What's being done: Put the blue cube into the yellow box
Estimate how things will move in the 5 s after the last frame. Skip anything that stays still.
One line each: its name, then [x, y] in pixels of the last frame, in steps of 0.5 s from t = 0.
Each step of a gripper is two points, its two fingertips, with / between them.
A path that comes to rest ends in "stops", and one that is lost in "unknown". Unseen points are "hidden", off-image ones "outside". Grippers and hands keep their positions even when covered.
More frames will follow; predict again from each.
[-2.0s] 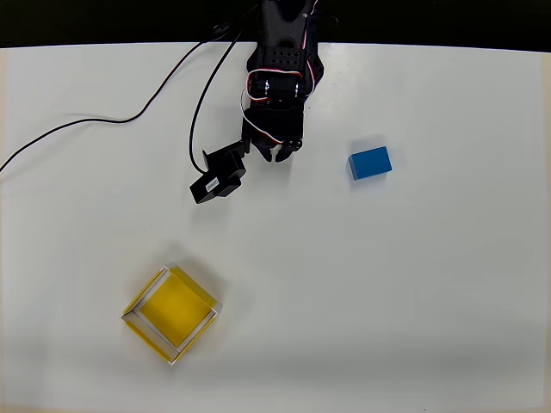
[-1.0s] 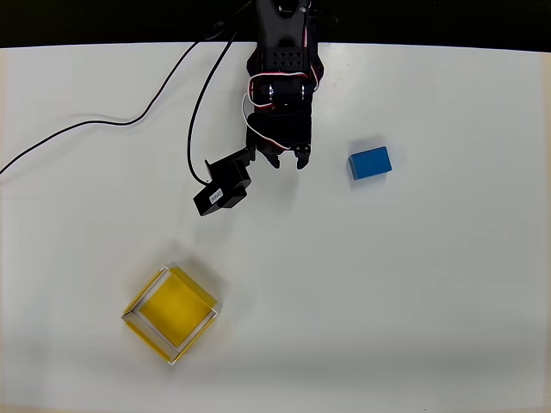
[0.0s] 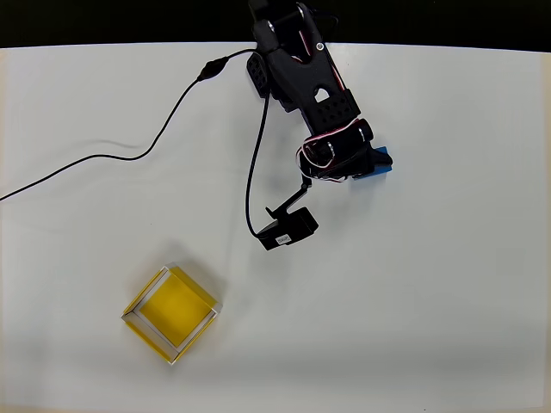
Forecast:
blue cube: [370, 163] hidden hidden hidden hidden hidden hidden hidden [335, 235] [247, 285] [202, 299]
gripper: [329, 172]/[383, 167] [340, 174]/[395, 167] [352, 172]/[405, 164] [359, 170]/[411, 160] [361, 168]/[403, 159] [359, 166]/[392, 157] [356, 168]/[387, 156] [353, 185]/[385, 172] [316, 238]/[352, 229] [216, 286]/[256, 288] [151, 299]/[189, 309]

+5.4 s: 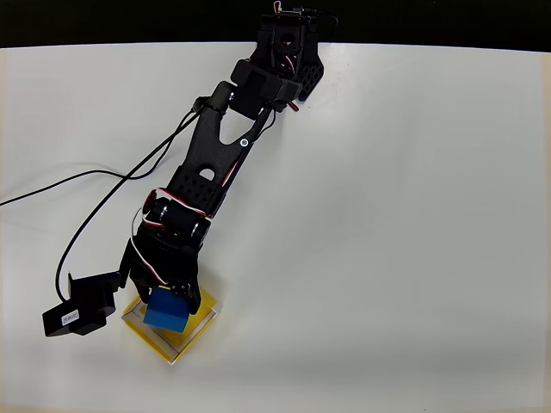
blue cube: [167, 310] [158, 310] [155, 311] [161, 313] [166, 315] stops
gripper: [149, 305]/[187, 315] [134, 302]/[169, 315] [141, 302]/[176, 313] [146, 304]/[184, 317] [139, 315]/[180, 331] [178, 300]/[197, 305] [238, 262]/[242, 262] [268, 233]/[268, 233] [276, 196]/[276, 196] [275, 162]/[275, 162] [275, 161]/[275, 161]

